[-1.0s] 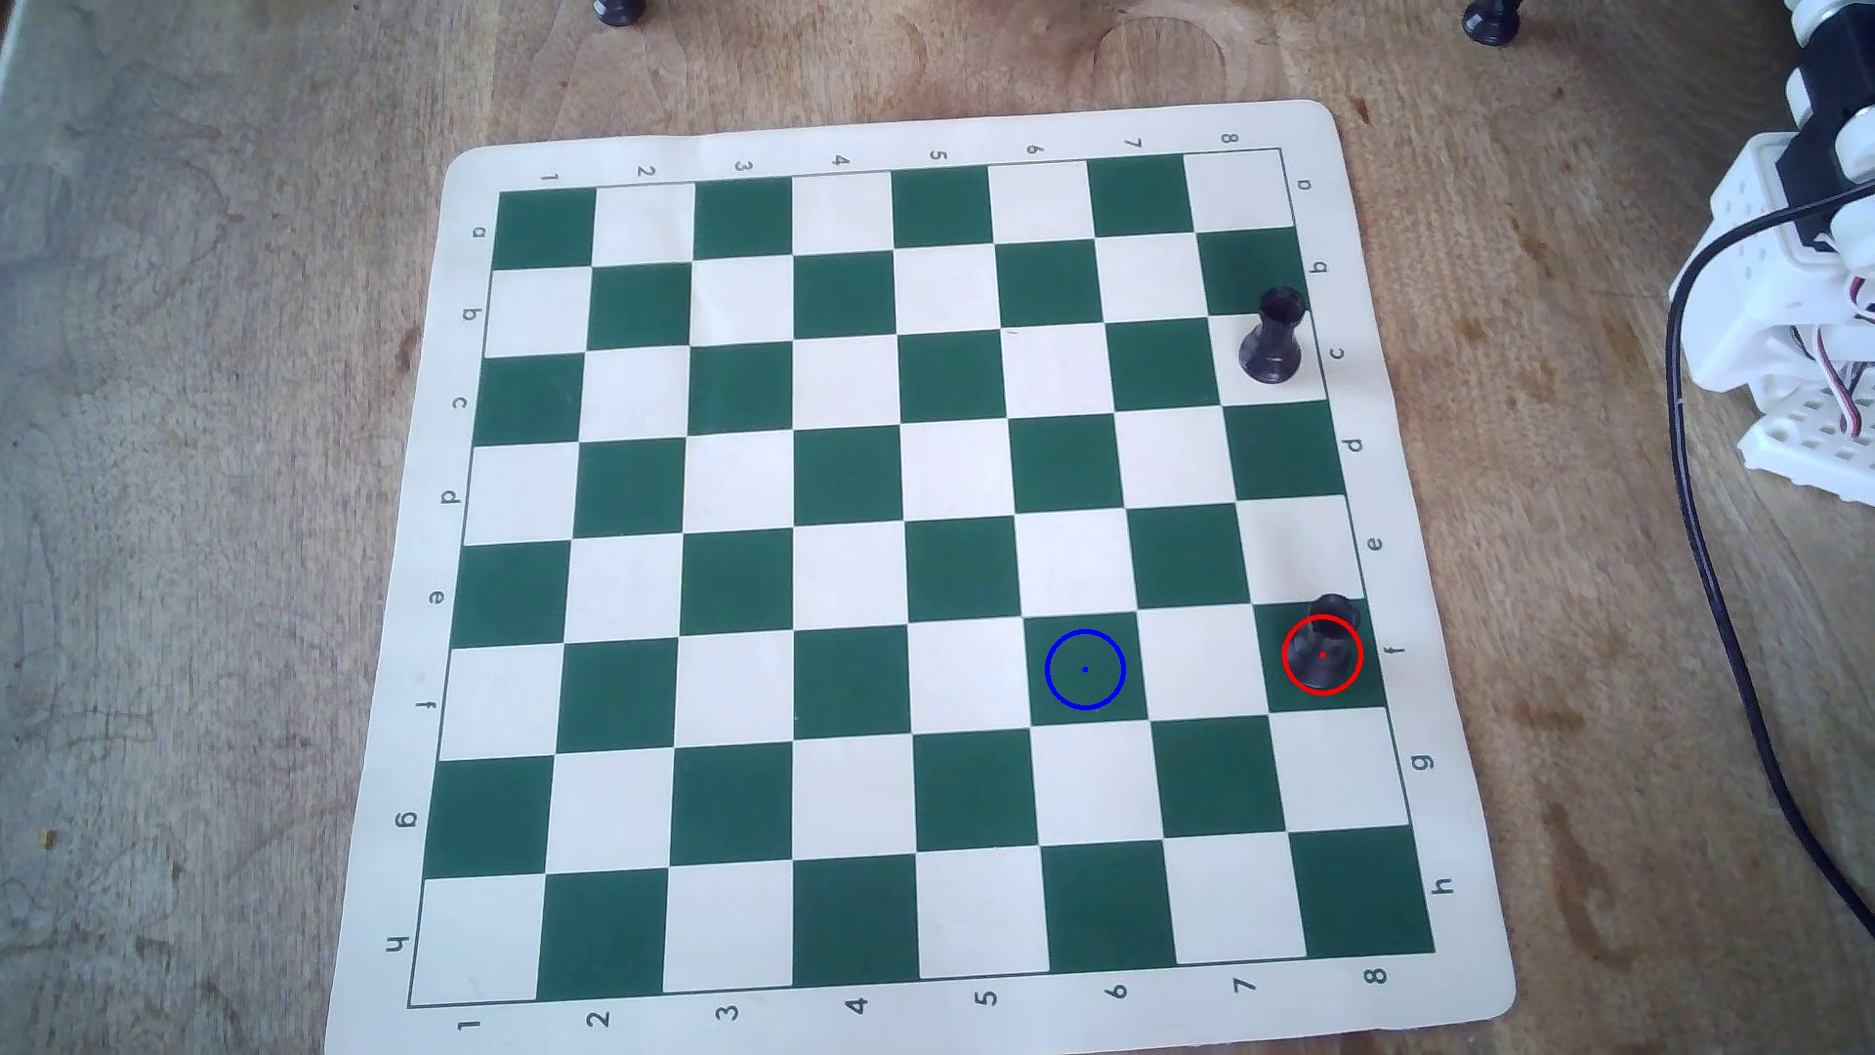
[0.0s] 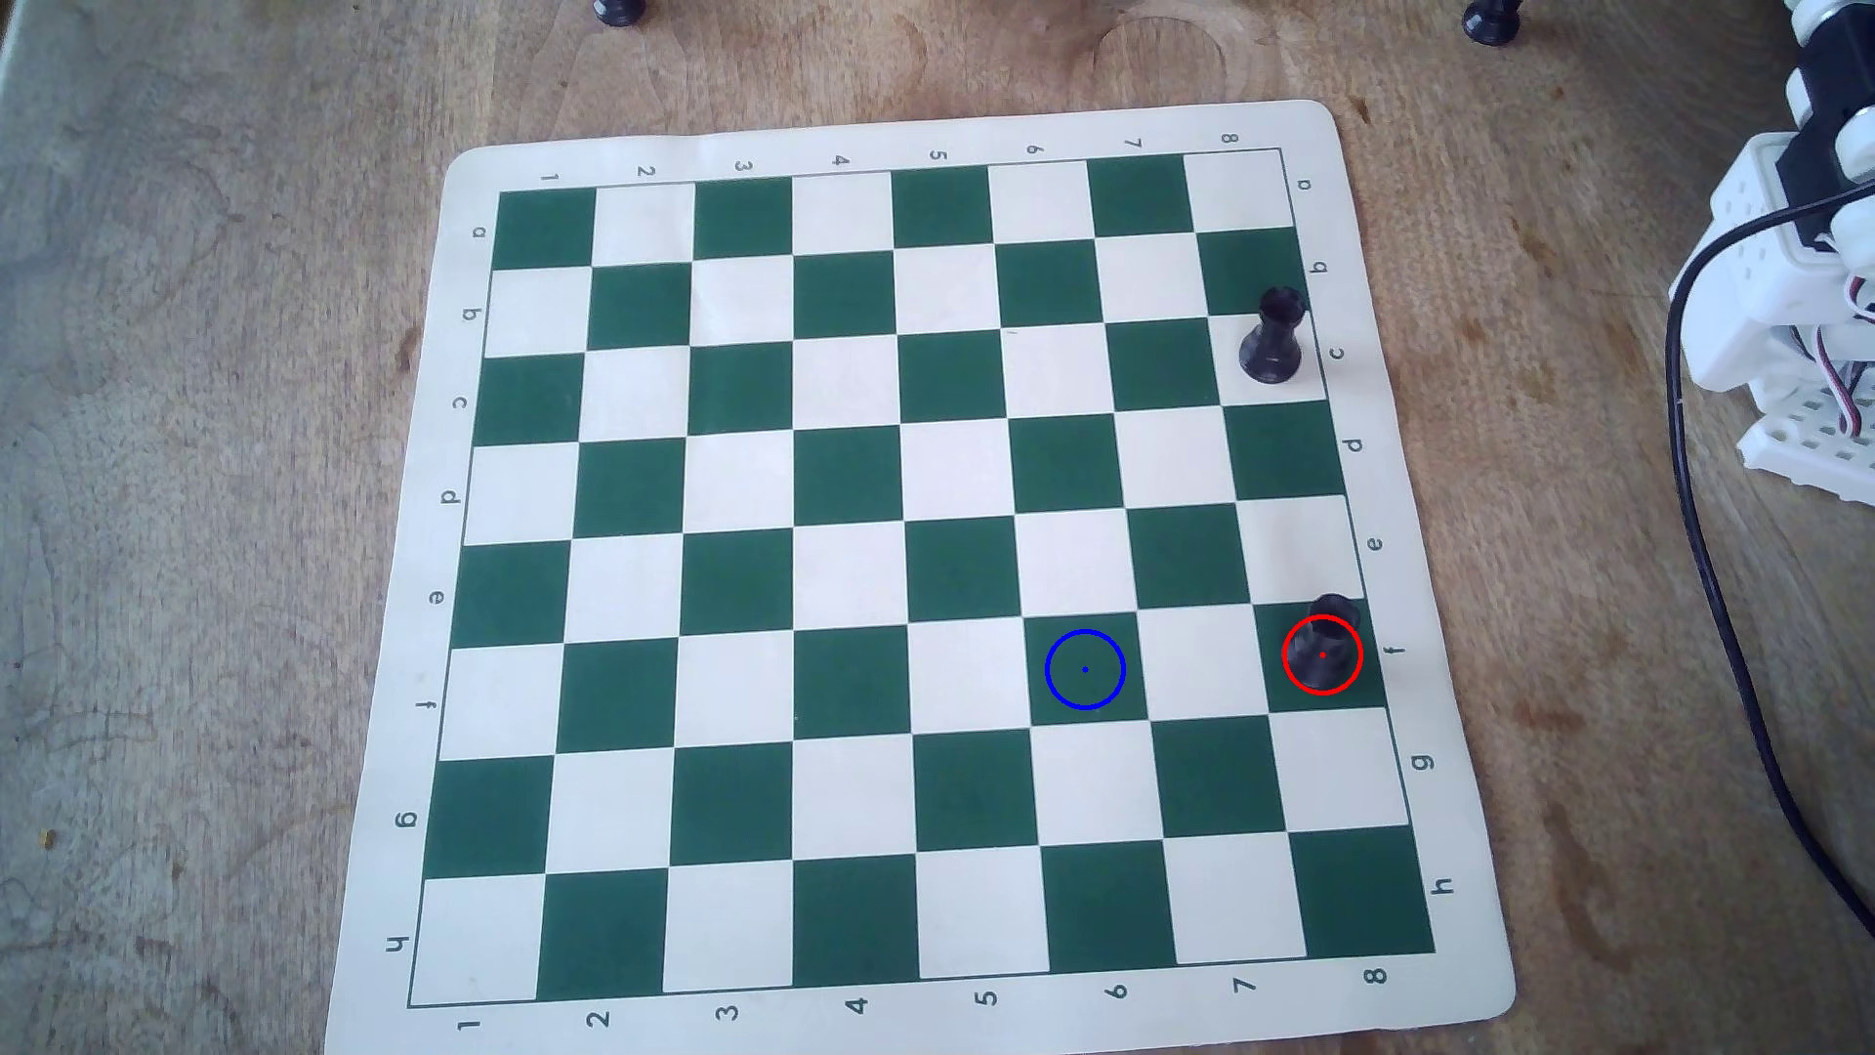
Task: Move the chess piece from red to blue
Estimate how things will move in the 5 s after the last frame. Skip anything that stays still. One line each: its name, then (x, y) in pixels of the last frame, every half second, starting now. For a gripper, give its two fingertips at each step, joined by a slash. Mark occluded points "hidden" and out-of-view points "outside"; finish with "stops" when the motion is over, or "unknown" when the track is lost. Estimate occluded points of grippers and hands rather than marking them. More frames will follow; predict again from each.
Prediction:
gripper: outside outside outside outside/(1404, 114) (1480, 282)/(1517, 385) (1445, 392)/(1515, 523) (1380, 456)/(1428, 566) (1376, 535)/(1430, 643) (1319, 576)/(1364, 680) (1309, 606)/(1355, 706) (1286, 616)/(1326, 706)

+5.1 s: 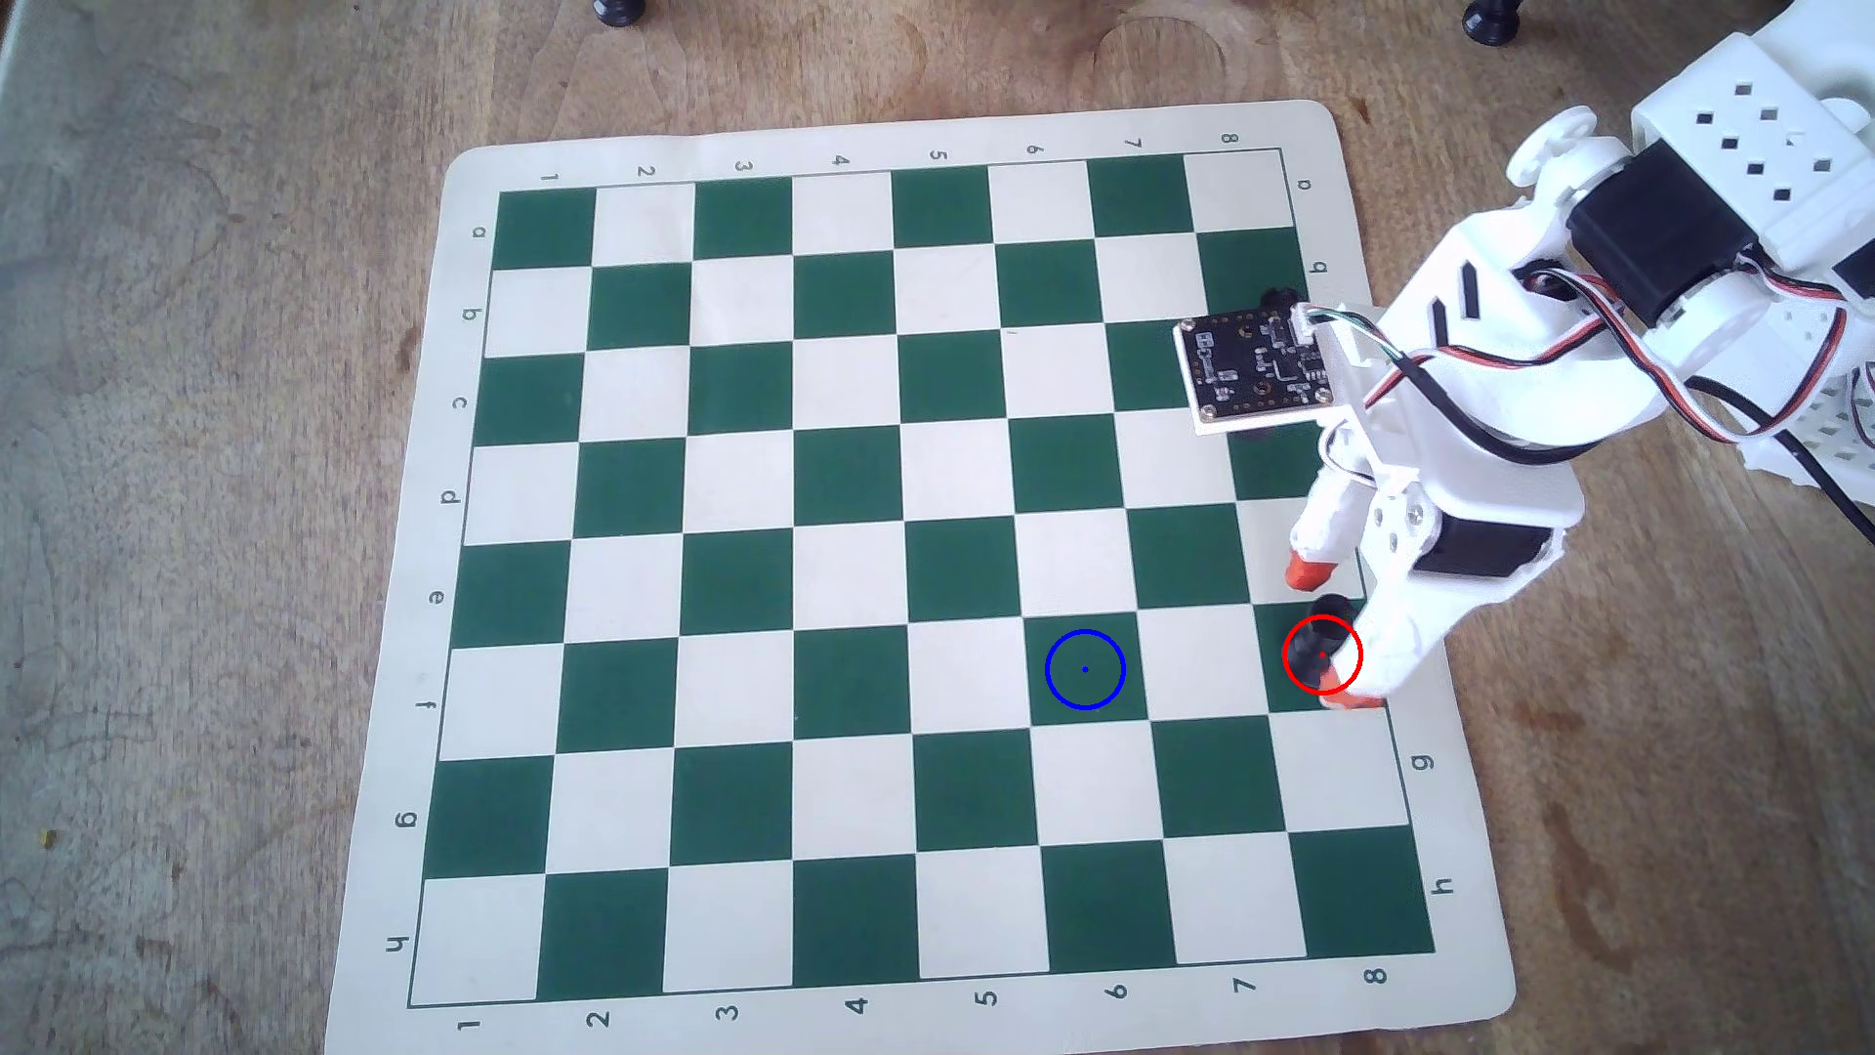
black chess rook: (1324, 642) (1327, 635) (1331, 590) (1219, 505) (1079, 605) (1083, 626) (1089, 638) stops
gripper: (1285, 616)/(1318, 689) (1308, 630)/(1321, 658) (1349, 591)/(1361, 615) (1198, 493)/(1207, 520) (1070, 595)/(1074, 620) (1085, 632)/(1089, 656) (1083, 628)/(1087, 652) (1093, 630)/(1109, 734) (1093, 506)/(1108, 624) (1287, 336)/(1287, 336) (1353, 27)/(1353, 28)

